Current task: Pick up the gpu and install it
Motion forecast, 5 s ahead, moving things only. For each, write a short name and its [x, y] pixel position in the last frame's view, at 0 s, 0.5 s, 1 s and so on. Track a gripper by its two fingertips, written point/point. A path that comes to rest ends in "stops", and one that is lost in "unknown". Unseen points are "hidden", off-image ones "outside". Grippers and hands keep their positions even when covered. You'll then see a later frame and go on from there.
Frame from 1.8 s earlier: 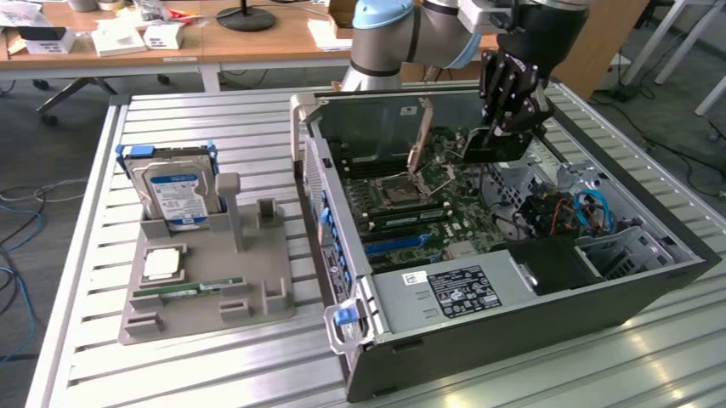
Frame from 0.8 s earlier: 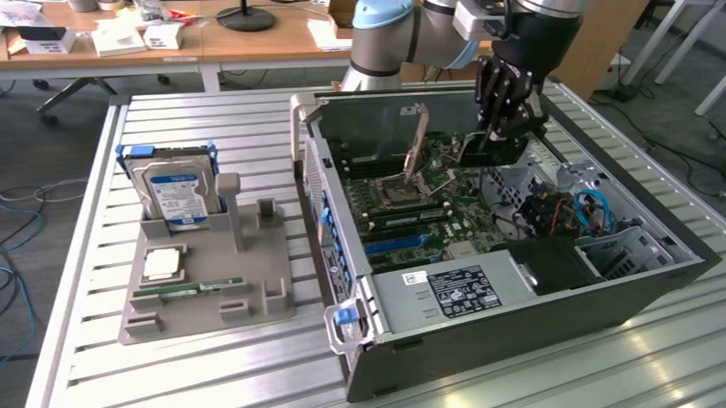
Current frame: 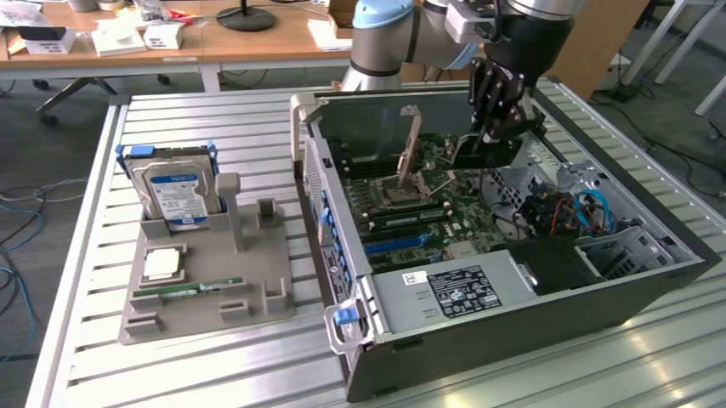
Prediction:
graphics card with metal bracket: [458, 153] [454, 155] [451, 156] [450, 157] [450, 158] [449, 162] [448, 165] [446, 168] [445, 171] [443, 173] [441, 176]
gripper: [473, 142]/[478, 150] [468, 142]/[473, 150] [467, 144]/[471, 152] [466, 144]/[471, 152] [467, 145]/[472, 154] [466, 148]/[471, 156] [464, 152]/[469, 161] [462, 156]/[467, 164] [460, 160]/[465, 168] [459, 162]/[463, 171] [457, 165]/[462, 174]

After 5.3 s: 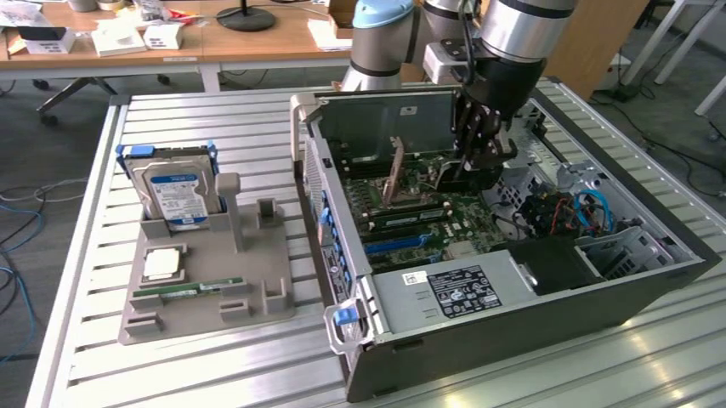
graphics card with metal bracket: [440, 178] [438, 179] [436, 181] [435, 183] [434, 185] [432, 186] [431, 188] [430, 189] stops
gripper: [457, 167]/[461, 175] [456, 168]/[460, 176] [453, 169]/[457, 177] [451, 171]/[455, 179] [448, 176]/[453, 184] [448, 176]/[452, 184] [447, 176]/[451, 185] [444, 177]/[448, 185] stops

